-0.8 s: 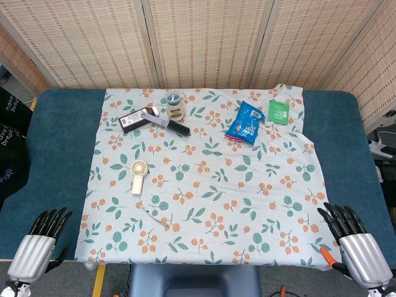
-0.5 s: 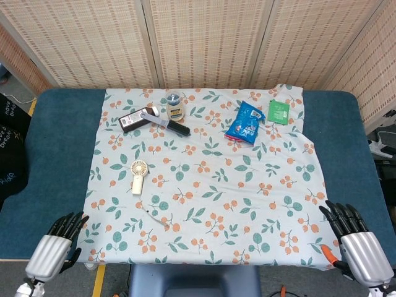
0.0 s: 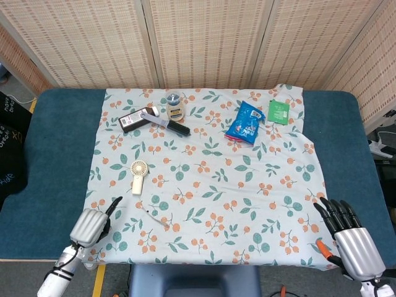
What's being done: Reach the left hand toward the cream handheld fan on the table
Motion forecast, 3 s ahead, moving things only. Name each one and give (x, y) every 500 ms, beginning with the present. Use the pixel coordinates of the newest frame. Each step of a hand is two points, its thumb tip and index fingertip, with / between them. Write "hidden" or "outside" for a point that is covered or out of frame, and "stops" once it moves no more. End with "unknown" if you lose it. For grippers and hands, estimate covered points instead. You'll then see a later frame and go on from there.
left robot hand: (109, 220)/(121, 197) (120, 209)/(133, 187) (127, 201)/(140, 179) (126, 200)/(138, 177) (124, 200)/(137, 177) (124, 200)/(136, 177) (121, 204)/(131, 178)

